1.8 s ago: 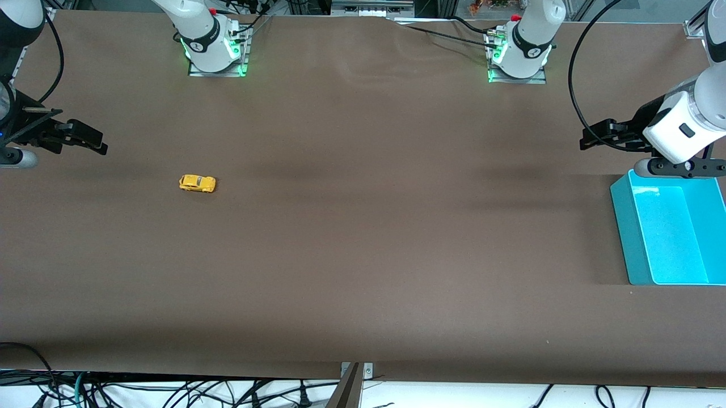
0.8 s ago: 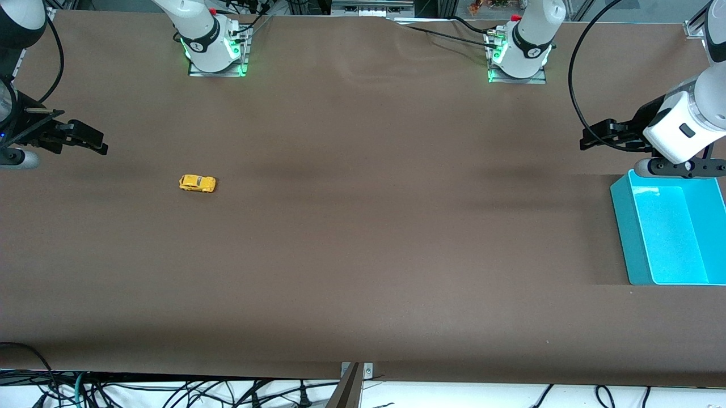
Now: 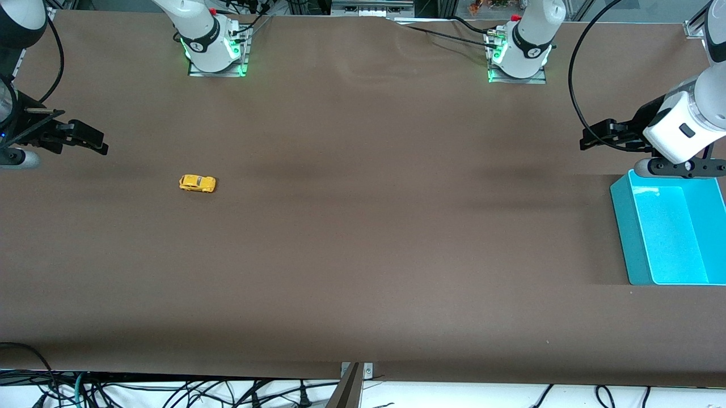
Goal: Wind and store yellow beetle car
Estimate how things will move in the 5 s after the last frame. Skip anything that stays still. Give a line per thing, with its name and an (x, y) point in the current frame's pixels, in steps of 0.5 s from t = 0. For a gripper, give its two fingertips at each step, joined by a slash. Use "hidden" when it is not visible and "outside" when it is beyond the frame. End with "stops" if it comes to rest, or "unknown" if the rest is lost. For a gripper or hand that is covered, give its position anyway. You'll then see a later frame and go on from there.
robot's left gripper: (583, 144)/(625, 146) (583, 144)/(625, 146) (583, 144)/(625, 146) (583, 144)/(625, 146) (583, 144)/(625, 146) (583, 144)/(625, 146) (583, 144)/(625, 146) (583, 142)/(624, 149) (580, 137)/(616, 160) (578, 136)/(613, 163) (575, 137)/(607, 166)
robot's right gripper: (62, 150)/(104, 150) (62, 150)/(104, 150) (66, 150)/(107, 150) (113, 152)/(152, 147) (142, 167)/(170, 144) (169, 188)/(181, 158) (185, 195)/(194, 168) (194, 192)/(199, 175) stops

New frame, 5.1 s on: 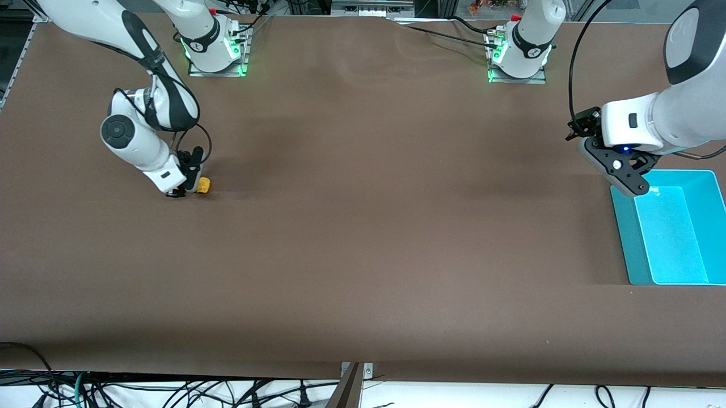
yellow beetle toy car: (193, 185) (187, 184) (181, 184) (175, 184) (166, 183) (156, 183) (145, 183) (138, 182) stops
robot's right gripper: (188, 191)/(192, 178) (173, 190)/(177, 177) (173, 190)/(177, 177) (170, 190)/(174, 177) (165, 190)/(169, 177) (140, 189)/(142, 177) (140, 189)/(142, 177) (136, 190)/(138, 177) (136, 190)/(138, 177) (129, 190)/(131, 177) (128, 191)/(132, 172)

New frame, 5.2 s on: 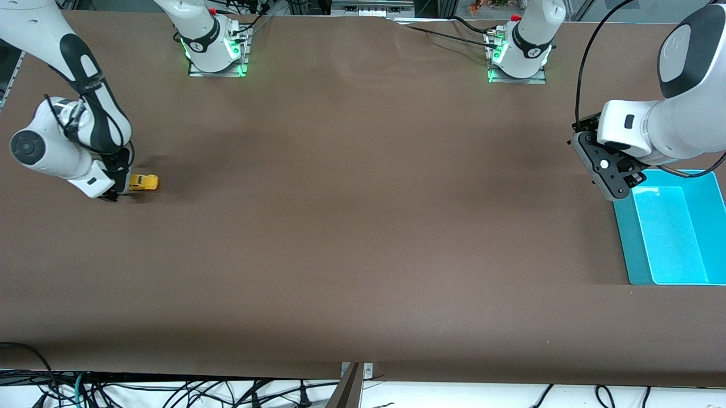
yellow beetle toy car: (141, 182) (237, 182) (385, 185) (464, 184) (541, 184) (592, 184) stops
robot's left gripper: (574, 143)/(596, 178) (574, 143)/(596, 178) (573, 143)/(596, 178) (577, 146)/(594, 182) (583, 156)/(592, 193) (576, 162)/(580, 197) (584, 158)/(590, 189) (596, 161)/(605, 190) (592, 161)/(603, 187) (590, 165)/(601, 190) (590, 168)/(600, 191)
robot's right gripper: (122, 194)/(126, 167) (108, 198)/(115, 170) (106, 202)/(124, 174) (100, 197)/(131, 176) (84, 164)/(126, 157) (37, 138)/(82, 139) (44, 133)/(86, 136) stops

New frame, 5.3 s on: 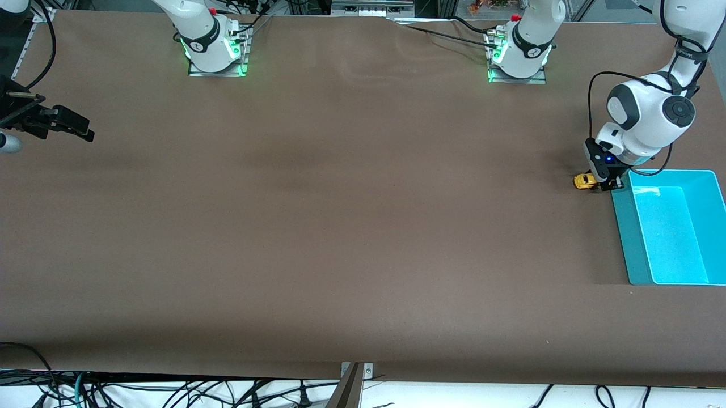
yellow beetle toy car: (591, 181) (589, 185) (602, 183) (639, 181) (666, 189) (667, 210) (660, 221) (657, 225) stops
robot's left gripper: (590, 175)/(596, 188) (590, 179)/(595, 191) (600, 178)/(605, 192) (639, 172)/(643, 188) (666, 183)/(669, 198) (668, 205)/(671, 219) (659, 216)/(662, 230) (654, 218)/(658, 234) (666, 209)/(674, 238) (671, 200)/(691, 231) (651, 193)/(686, 215)

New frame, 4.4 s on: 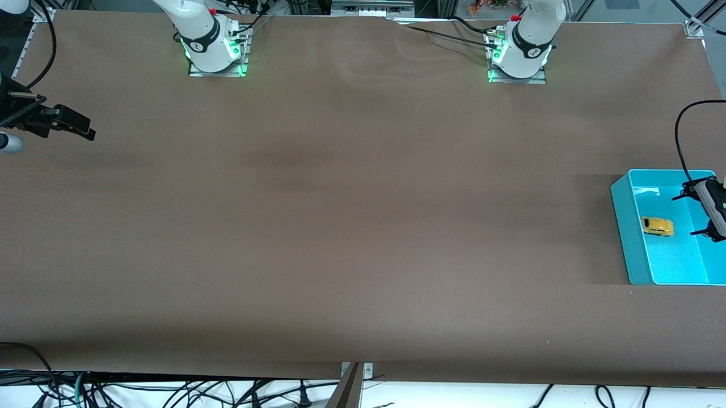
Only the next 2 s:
robot's left gripper: (676, 201)/(692, 232) (656, 195)/(688, 221) (621, 185)/(659, 197) (594, 151)/(634, 156) (580, 146)/(619, 150)

